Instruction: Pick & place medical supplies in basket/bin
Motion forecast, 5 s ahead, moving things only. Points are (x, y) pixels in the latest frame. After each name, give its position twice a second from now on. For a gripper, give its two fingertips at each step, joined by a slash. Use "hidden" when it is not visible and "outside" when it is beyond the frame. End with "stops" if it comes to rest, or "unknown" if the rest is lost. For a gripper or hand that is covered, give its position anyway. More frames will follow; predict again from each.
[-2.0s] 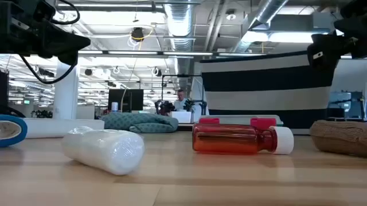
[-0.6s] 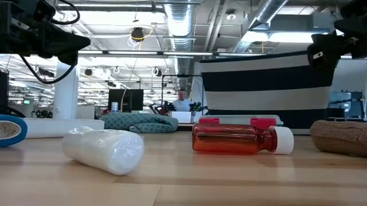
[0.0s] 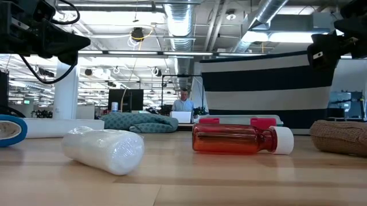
robot's left gripper: (88, 42)/(88, 42) (88, 42)/(88, 42) (88, 42)/(88, 42) (88, 42)/(88, 42) (88, 42)/(88, 42) (89, 38)/(89, 38) (93, 43)/(93, 43) (91, 42)/(91, 42) (94, 52)/(94, 52) (97, 52)/(97, 52) (96, 34)/(95, 30)
robot's right gripper: (333, 27)/(312, 39) (333, 27)/(312, 39) (333, 27)/(312, 39) (333, 27)/(312, 39) (333, 26)/(312, 39) (333, 28)/(312, 37) (330, 19)/(310, 31) (307, 8)/(295, 22) (292, 25)/(287, 36) (287, 48)/(286, 58) (293, 19)/(287, 34)

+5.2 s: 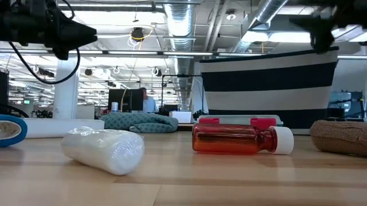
brown elastic bandage roll: (343, 138) (343, 138) (343, 138) (343, 138) (342, 138) (340, 137) (346, 102) hidden hidden hidden hidden
navy and white striped basket: (268, 93) (268, 93) (268, 93) (264, 92) (261, 92) stops
robot's left gripper: (97, 37)/(96, 32) (95, 24)/(94, 16) outside outside outside outside outside outside outside outside outside
robot's right gripper: outside/(288, 17) outside outside/(305, 8) (365, 74)/outside outside outside outside (326, 6)/(324, 14) (275, 1)/(277, 2) (270, 49)/(274, 48) (261, 92)/(267, 90)

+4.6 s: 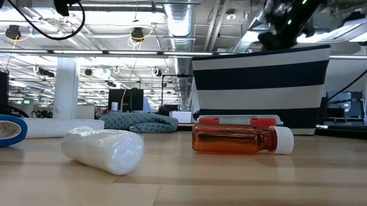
navy and white striped basket: (260, 92) (260, 92) (260, 92) (260, 92) (259, 91) (251, 90) (245, 90) stops
robot's left gripper: outside outside outside (100, 1)/outside (101, 9)/(100, 1) (101, 8)/outside stops
robot's right gripper: (269, 59)/(273, 58) (260, 93)/(266, 91) (252, 60)/(258, 60) (280, 7)/(283, 16) outside outside outside outside outside outside outside

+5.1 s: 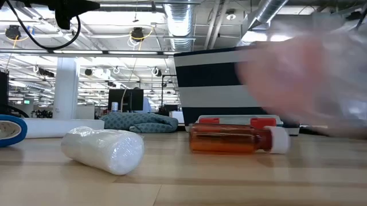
amber medicine bottle with white cap: (239, 139) (227, 139) stops
clear plastic bag with pink contents: (310, 77) hidden hidden (258, 41) hidden hidden hidden hidden hidden hidden hidden
robot's left gripper: (100, 5)/outside (100, 5)/outside (100, 8)/(100, 0) (100, 11)/(101, 4) (100, 18)/(100, 11) (98, 29)/(99, 22) (96, 52)/(97, 45) (100, 47)/(97, 39) (103, 0)/outside (116, 9)/(108, 2) (127, 71)/(90, 56)
robot's right gripper: outside outside (276, 8)/(276, 8) (257, 52)/(257, 52) (261, 85)/(262, 84) (260, 72)/(263, 68) (254, 29)/(258, 27) outside outside outside outside

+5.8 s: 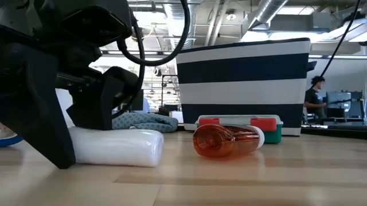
wrapped white gauze roll: (112, 147) (143, 106) hidden hidden hidden hidden hidden hidden hidden hidden hidden
robot's left gripper: (101, 170)/(65, 180) (134, 109)/(129, 109) outside (217, 56)/(219, 56) (216, 63)/(219, 65) (217, 23)/(221, 23) outside outside outside outside outside
robot's right gripper: outside outside outside outside outside outside outside (291, 3)/(291, 5) (295, 4)/(295, 6) outside outside

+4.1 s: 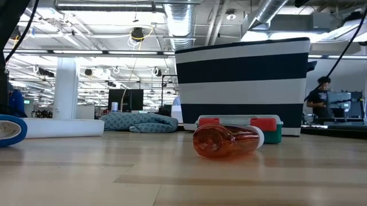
amber medicine bottle with white cap: (228, 141) (228, 141) (228, 141) (228, 141) (228, 141) (228, 141) (228, 141) (228, 141) (228, 141) (225, 141) (216, 141)
robot's left gripper: outside outside outside outside outside (117, 25)/(117, 23) (110, 36)/(108, 34) stops
robot's right gripper: (297, 3)/(297, 6) outside outside outside outside outside (259, 82)/(241, 82) (266, 129)/(244, 128) (251, 129)/(230, 129) (259, 129)/(238, 130) (272, 155)/(248, 152)

